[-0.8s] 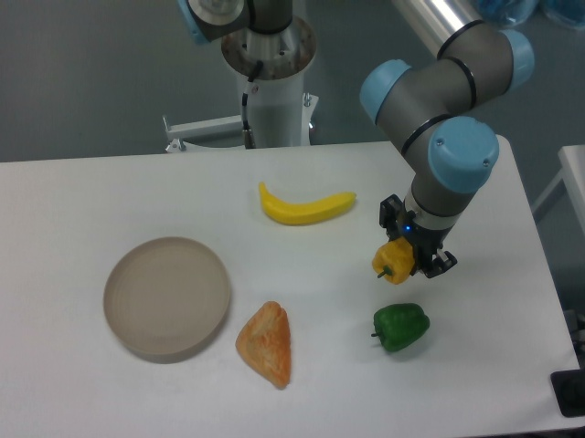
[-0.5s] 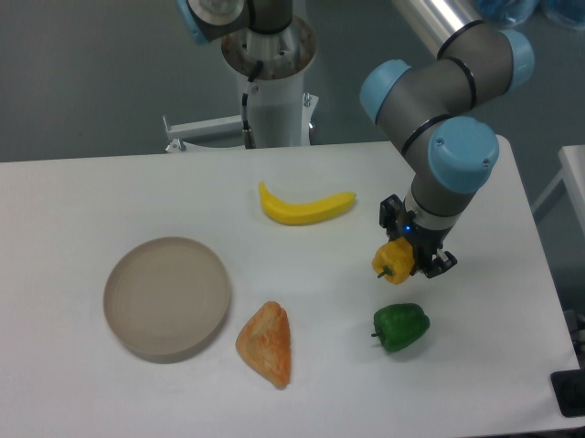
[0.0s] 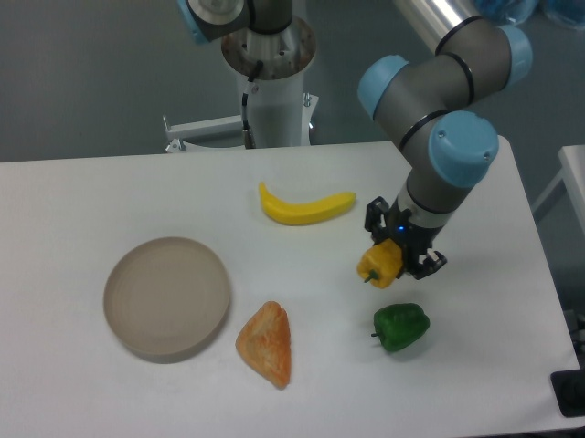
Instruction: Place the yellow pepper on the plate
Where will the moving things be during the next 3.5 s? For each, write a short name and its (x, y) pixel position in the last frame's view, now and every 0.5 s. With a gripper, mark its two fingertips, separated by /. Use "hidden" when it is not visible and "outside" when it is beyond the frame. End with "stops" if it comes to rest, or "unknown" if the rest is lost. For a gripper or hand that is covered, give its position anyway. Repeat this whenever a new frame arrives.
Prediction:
yellow bell pepper: (381, 263) (273, 258) (198, 266) (171, 291) (167, 306) stops
gripper: (390, 266)/(387, 263) (296, 248)/(294, 246) (200, 264)/(198, 261) (171, 301)/(156, 285) (177, 305)/(147, 272) (310, 291)/(270, 260) (391, 276)/(350, 239) (422, 264)/(380, 228)

